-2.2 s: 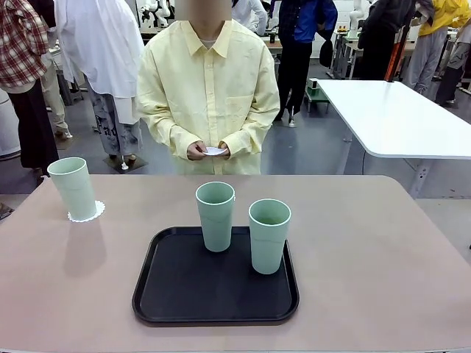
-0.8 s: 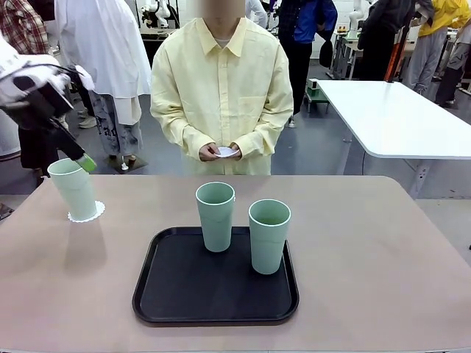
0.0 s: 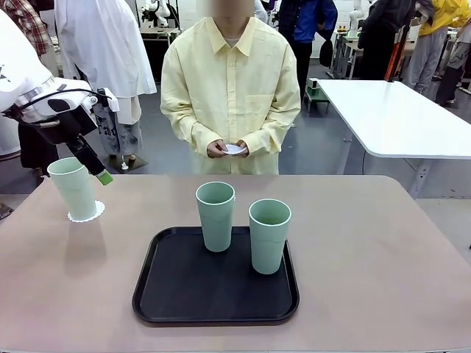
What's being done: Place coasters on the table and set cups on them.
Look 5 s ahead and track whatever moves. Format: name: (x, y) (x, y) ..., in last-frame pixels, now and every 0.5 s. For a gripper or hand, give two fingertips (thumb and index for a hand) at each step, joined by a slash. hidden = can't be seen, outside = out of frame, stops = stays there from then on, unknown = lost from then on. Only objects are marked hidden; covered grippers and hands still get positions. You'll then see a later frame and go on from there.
white scalloped coaster: (234, 149) (228, 150) stops
hand on the left: (226, 149)/(226, 154) (222, 151)/(221, 155) stops
hand on the right: (241, 146)/(238, 153) (235, 147)/(233, 154) stops
robot's left gripper: (107, 181)/(96, 166) (119, 188)/(113, 170) (152, 194)/(160, 174) (154, 206)/(167, 189) (151, 202)/(164, 184) (163, 197)/(169, 173) (168, 220)/(172, 196) (190, 225)/(193, 203) (202, 237)/(206, 216) (208, 238)/(214, 216) (221, 240)/(226, 223)

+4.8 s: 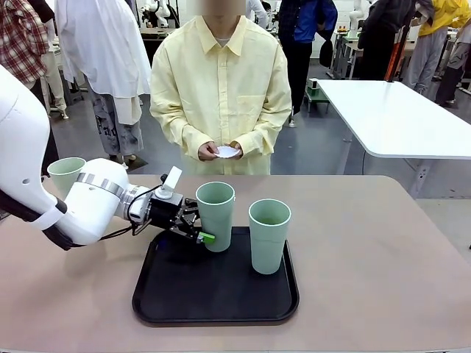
light green cup: (216, 216) (219, 197) (222, 178) (224, 159) (223, 144) (219, 151) (218, 154) (218, 160) (218, 167) stops
robot's left gripper: (214, 240)/(220, 218) (226, 235)/(228, 230) (222, 229)/(228, 209) (230, 173)/(232, 159) (227, 160)/(228, 148) (221, 169)/(222, 157) (220, 170)/(222, 159) (218, 176)/(221, 164) (219, 186)/(225, 173) stops

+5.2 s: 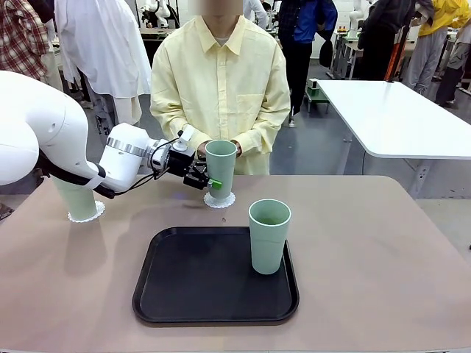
robot's left gripper: (220, 186)/(226, 173) (221, 186)/(226, 173) (220, 187)/(226, 174) (220, 189)/(225, 176) (221, 190)/(227, 177) (218, 192)/(224, 177) (209, 194)/(216, 178) (192, 186)/(197, 169) (164, 181)/(163, 162) (167, 185)/(165, 166) (166, 187)/(163, 168)

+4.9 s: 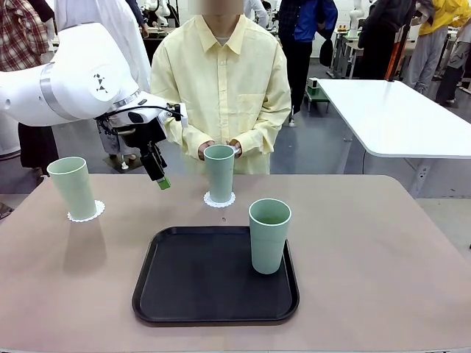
white scalloped coaster: (227, 151) (227, 151) (227, 151) (227, 151) (228, 152) (228, 152) (228, 152) (245, 155) (272, 161) (319, 188) (352, 214)
hand on the right: (231, 146)/(232, 154) (231, 146)/(232, 154) (232, 147)/(232, 154) (233, 147)/(232, 155) (235, 148)/(233, 155) (236, 149)/(234, 156) (236, 150)/(234, 156) (251, 153)/(251, 159) (276, 157)/(281, 163) (319, 181)/(327, 182) (349, 205)/(357, 197)
robot's left gripper: (166, 187)/(163, 168) (166, 186)/(163, 167) (150, 199)/(126, 187) (131, 205)/(103, 195) (122, 165)/(108, 174) (55, 133)/(62, 161) (8, 144)/(19, 174) outside/(5, 173) stops

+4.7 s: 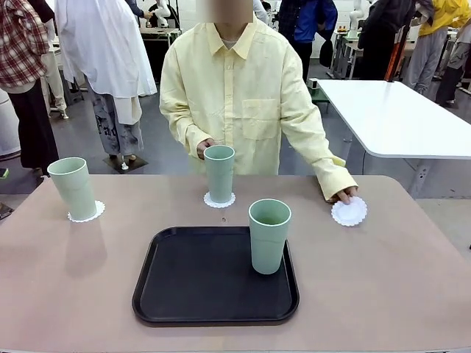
hand on the left: (217, 147)/(213, 152) (214, 147)/(209, 152) (213, 148)/(208, 153) (211, 150)/(208, 156) (211, 152)/(209, 159) (215, 159)/(213, 165) outside outside outside outside outside
hand on the right: (347, 202)/(355, 199) (350, 207)/(359, 197) outside outside outside outside (223, 168)/(224, 175) outside outside outside outside
robot's right gripper: outside outside outside (464, 206)/(458, 184) (405, 179)/(403, 181) (366, 192)/(367, 216) (359, 191)/(359, 217) (346, 203)/(353, 228) (315, 216)/(324, 243) (310, 211)/(318, 238) (311, 211)/(318, 238)

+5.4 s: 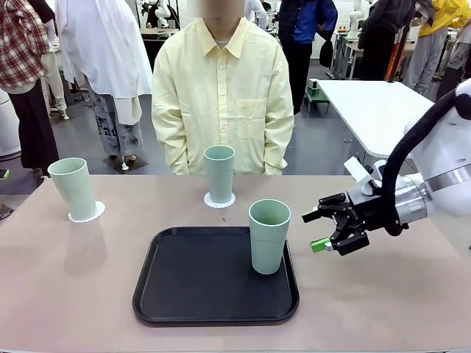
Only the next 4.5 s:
light green cup: (269, 235) (269, 235) (269, 235) (269, 235) (268, 235) (265, 235) (263, 234) (263, 227) (262, 193) (262, 185)
robot's right gripper: (304, 220)/(312, 246) (293, 223)/(299, 249) (284, 228)/(290, 254) (279, 230)/(285, 257) (269, 234)/(276, 260) (263, 234)/(269, 259) (258, 244)/(258, 247) (260, 232)/(264, 252) (260, 190)/(264, 209) (260, 186)/(263, 204)

